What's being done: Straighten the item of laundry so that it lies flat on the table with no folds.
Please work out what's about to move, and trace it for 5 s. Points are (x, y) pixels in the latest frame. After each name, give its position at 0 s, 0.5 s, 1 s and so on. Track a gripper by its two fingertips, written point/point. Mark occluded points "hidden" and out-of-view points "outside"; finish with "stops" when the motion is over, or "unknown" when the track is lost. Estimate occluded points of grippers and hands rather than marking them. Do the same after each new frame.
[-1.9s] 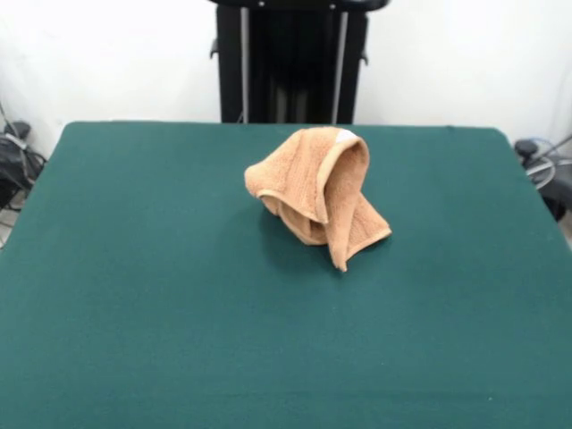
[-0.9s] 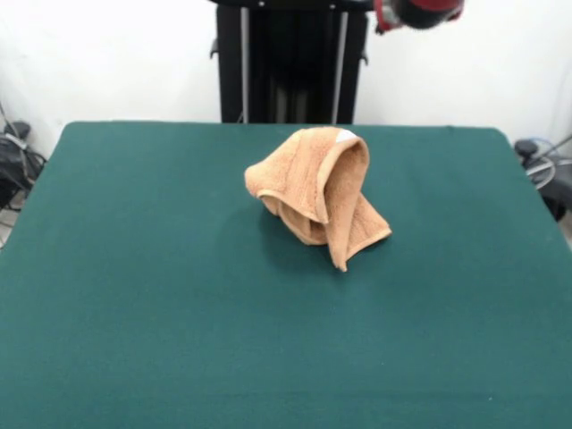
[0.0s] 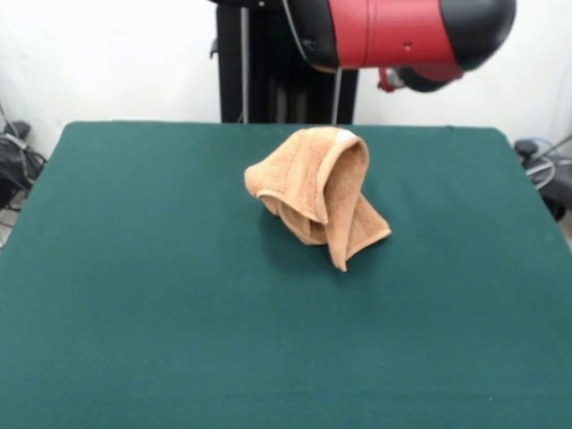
gripper: (416, 80)/(389, 86) (424, 113)/(396, 120) (429, 139)/(402, 146) (434, 162)/(407, 169) (453, 190)/(425, 198) (476, 220)/(447, 228) (479, 229)/(450, 237) (469, 235)/(439, 244) (468, 250)/(437, 258) (467, 254)/(434, 262) (461, 246)/(428, 254)

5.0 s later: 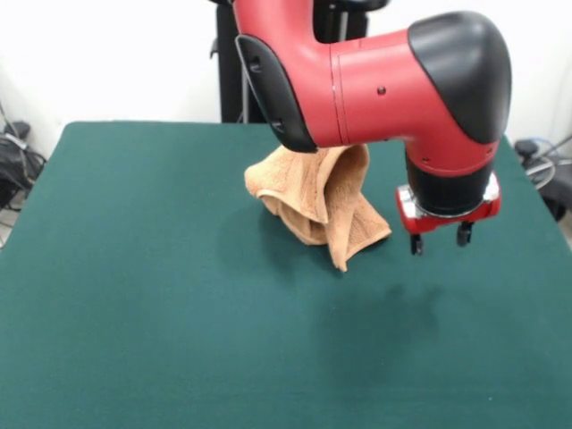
gripper: (461, 246)/(428, 254) (460, 238)/(427, 247) (442, 248)/(408, 256) (418, 261)/(383, 268) (396, 267)/(362, 274) (380, 273)/(346, 280) (371, 266)/(337, 273) (363, 255)/(329, 262) (351, 244)/(315, 251) (336, 215)/(299, 223) (323, 200)/(287, 207)

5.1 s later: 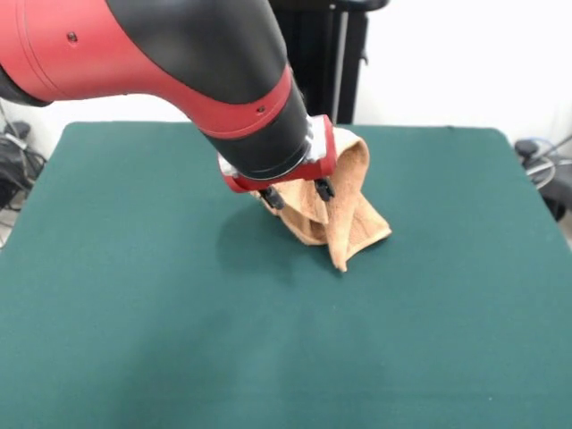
gripper: (324, 199)/(288, 207) (324, 197)/(289, 205) (337, 194)/(302, 203) (338, 200)/(305, 208) (349, 206)/(317, 215) (357, 211)/(326, 220) (360, 220)/(330, 229) (369, 225)/(339, 235) (370, 217)/(339, 227) (367, 207)/(335, 218) (361, 210)/(342, 216)

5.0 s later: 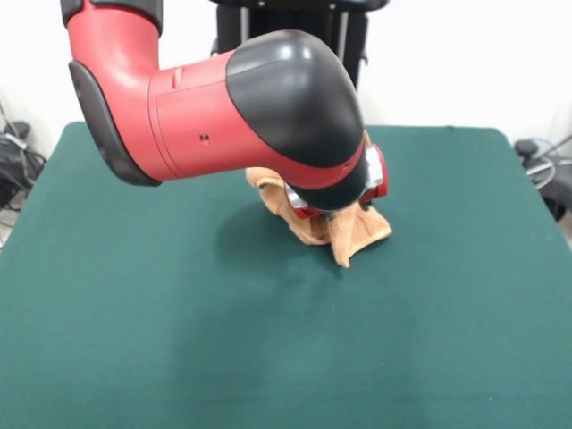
gripper: (362, 209)/(341, 217) (352, 213)/(352, 213) (352, 213)/(352, 213) (350, 223)/(350, 223) (344, 217)/(344, 217) (335, 231)/(335, 231) (329, 247)/(329, 247) (326, 250)/(326, 250) (334, 225)/(334, 225) (361, 195)/(332, 215) (363, 195)/(334, 215)

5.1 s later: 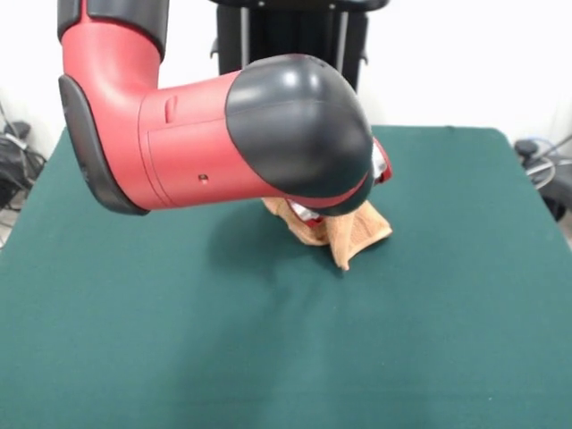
orange towel: (321, 190) (319, 187) (316, 185) (305, 195) (257, 239) stops
gripper: (364, 190)/(335, 210) (366, 155)/(337, 176) (349, 113)/(319, 134) (344, 94)/(314, 115) (339, 95)/(310, 116) (326, 97)/(297, 117) (331, 117)/(302, 137) (380, 118)/(352, 139) (430, 89)/(404, 111) (433, 83)/(407, 104) (435, 73)/(409, 94)

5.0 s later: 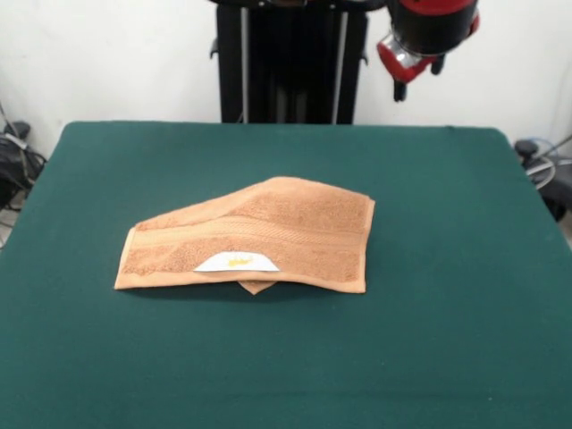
gripper: (435, 73)/(409, 94) (438, 69)/(412, 90) (439, 71)/(413, 92) (439, 71)/(414, 92) (443, 79)/(418, 100) (459, 96)/(434, 115) (466, 111)/(441, 130) (460, 115)/(435, 134) (453, 121)/(427, 139) (454, 129)/(427, 147) (436, 129)/(408, 146)

